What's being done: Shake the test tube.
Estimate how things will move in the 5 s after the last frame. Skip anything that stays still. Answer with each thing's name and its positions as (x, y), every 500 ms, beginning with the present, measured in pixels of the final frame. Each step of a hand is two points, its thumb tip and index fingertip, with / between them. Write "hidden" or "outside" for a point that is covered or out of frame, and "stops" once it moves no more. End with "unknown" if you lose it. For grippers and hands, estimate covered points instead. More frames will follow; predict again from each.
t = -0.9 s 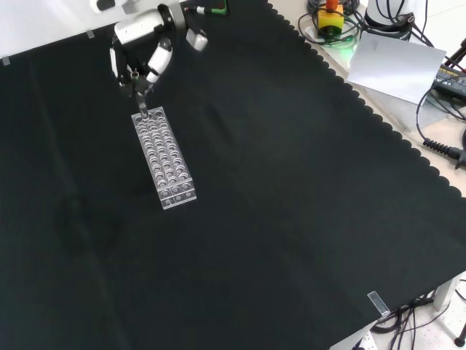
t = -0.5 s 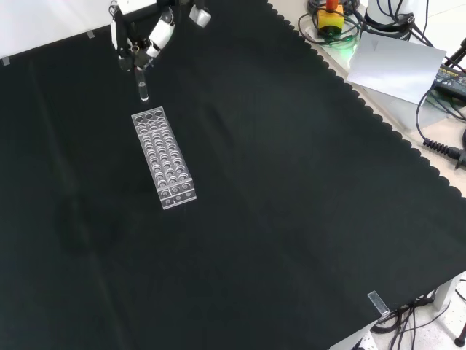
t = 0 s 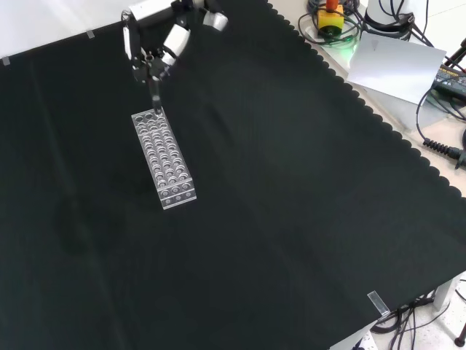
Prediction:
clear glass test tube: (154, 86) (165, 104) (155, 67) (145, 30) (137, 0) (135, 1) (158, 47) (153, 40) (148, 32) (143, 24) (142, 17)
black and white robot hand: (155, 76)/(142, 79) (168, 95)/(156, 98) outside outside outside outside (159, 34)/(146, 32) (154, 28)/(141, 26) (149, 22)/(137, 21) (144, 15)/(133, 15) (142, 12)/(130, 9)

